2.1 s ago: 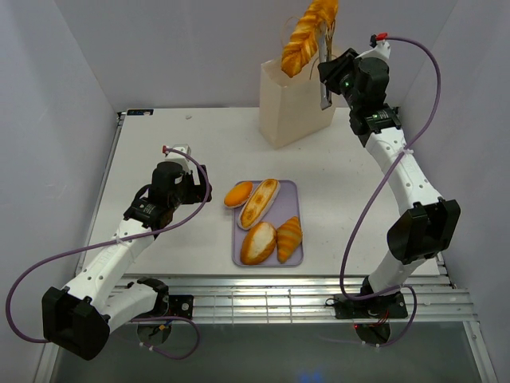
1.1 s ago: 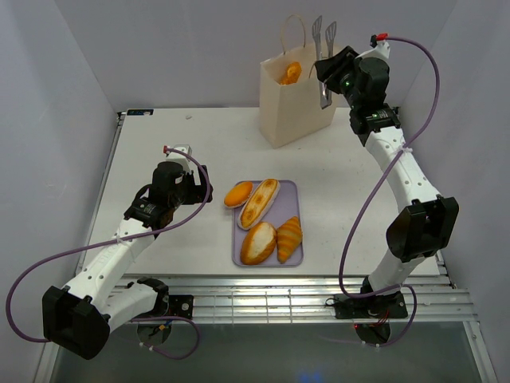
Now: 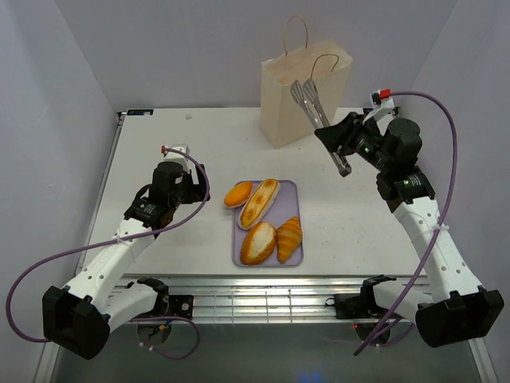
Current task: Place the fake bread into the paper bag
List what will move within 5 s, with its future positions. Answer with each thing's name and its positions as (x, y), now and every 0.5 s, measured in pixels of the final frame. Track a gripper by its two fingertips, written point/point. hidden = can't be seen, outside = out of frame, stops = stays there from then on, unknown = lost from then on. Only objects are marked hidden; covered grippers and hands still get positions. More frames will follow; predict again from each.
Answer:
long toasted bread: (259, 203) (259, 203) (259, 203) (259, 203) (259, 203) (258, 203) (258, 203) (259, 203) (259, 203) (259, 199) (264, 190)
metal tongs: (320, 126) (313, 182) (306, 216) (304, 215) (302, 213) (301, 207) (299, 205) (296, 207) (293, 208) (295, 202) (299, 191)
robot's right gripper: (316, 130)/(325, 129) (309, 208)/(317, 207) (302, 217)/(310, 218) (299, 215)/(308, 217) (297, 213)/(306, 216) (297, 206)/(306, 209) (295, 206)/(304, 210) (292, 207)/(300, 210) (289, 208)/(297, 211) (290, 206)/(294, 208) (297, 193)/(301, 194)

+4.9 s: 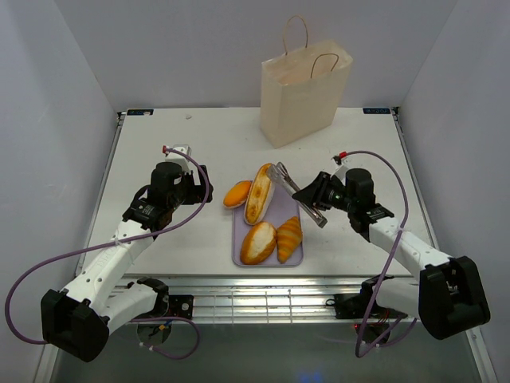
long toasted bread: (261, 194) (272, 181) (274, 143) (278, 99) (290, 54) (290, 46) (284, 58) hidden hidden hidden hidden
metal tongs: (297, 194) (305, 185) (308, 153) (312, 113) (320, 69) (320, 61) (318, 71) (323, 69) (318, 95) (296, 197) (305, 219)
robot's right gripper: (294, 195)/(298, 196) (302, 191)/(305, 192) (307, 165)/(311, 165) (305, 112)/(309, 112) (310, 65)/(314, 66) (320, 54)/(323, 55) (313, 72)/(320, 76) (319, 69)/(326, 73) (317, 97)/(323, 96) (294, 204)/(300, 201) (301, 225)/(309, 220)

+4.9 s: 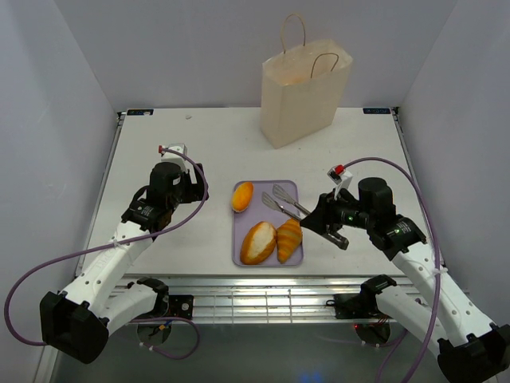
oval white-topped bread roll: (258, 243) (258, 243) (258, 243) (258, 243) (257, 243) (257, 241) (254, 236) (252, 235) (251, 232) (254, 224) (255, 217)
metal tongs: (304, 216) (311, 238) (312, 251) (309, 255) (305, 256) (302, 255) (298, 251) (296, 245) (296, 241) (295, 233) (295, 228)
robot's right gripper: (300, 222)/(308, 218) (307, 242)/(315, 239) (309, 256)/(317, 253) (305, 260)/(314, 257) (300, 260)/(309, 258) (298, 259)/(307, 257) (294, 254)/(301, 253) (292, 247)/(297, 246) (292, 244)/(296, 243) (291, 233)/(294, 232) (291, 229)/(293, 228)

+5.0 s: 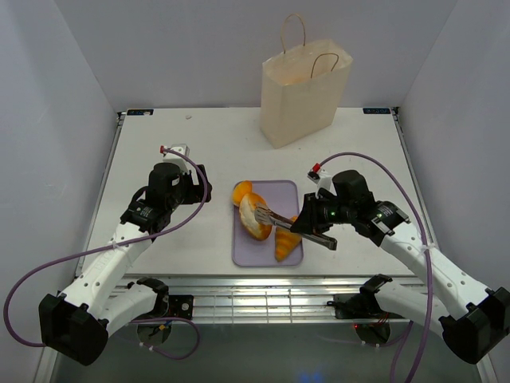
oval white-topped bread roll: (255, 216) (255, 209) (251, 159) (276, 77) (298, 35) (312, 43) (307, 71) (307, 78) stops
metal tongs: (295, 227) (294, 223) (291, 179) (310, 105) (326, 66) (336, 65) (339, 65) (346, 75) (346, 111) (344, 166) (334, 185)
robot's right gripper: (291, 228)/(293, 228) (291, 223)/(293, 222) (288, 180)/(290, 179) (308, 108)/(310, 108) (326, 65)/(328, 65) (333, 68)/(335, 69) (338, 65)/(342, 67) (342, 63)/(345, 64) (347, 80)/(351, 81) (341, 172)/(345, 173) (334, 198)/(338, 200)

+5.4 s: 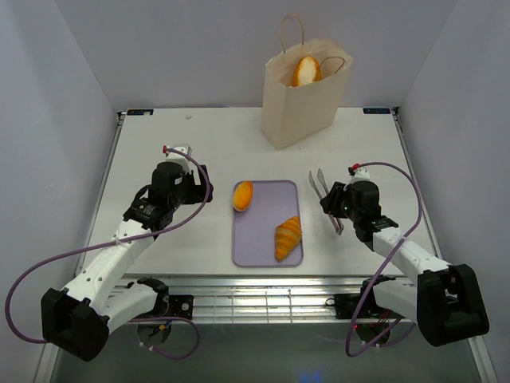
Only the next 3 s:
robot's left gripper: (187, 187)/(211, 187) (187, 187)/(212, 187) (187, 187)/(212, 187) (187, 187)/(212, 187) (186, 187)/(211, 186) (181, 181)/(206, 180) (167, 177)/(194, 173)
robot's right gripper: (322, 200)/(330, 202) (321, 205)/(333, 207) (320, 211)/(333, 213) (317, 209)/(334, 212) (316, 199)/(338, 201) (315, 173)/(338, 172) (310, 171)/(334, 169)

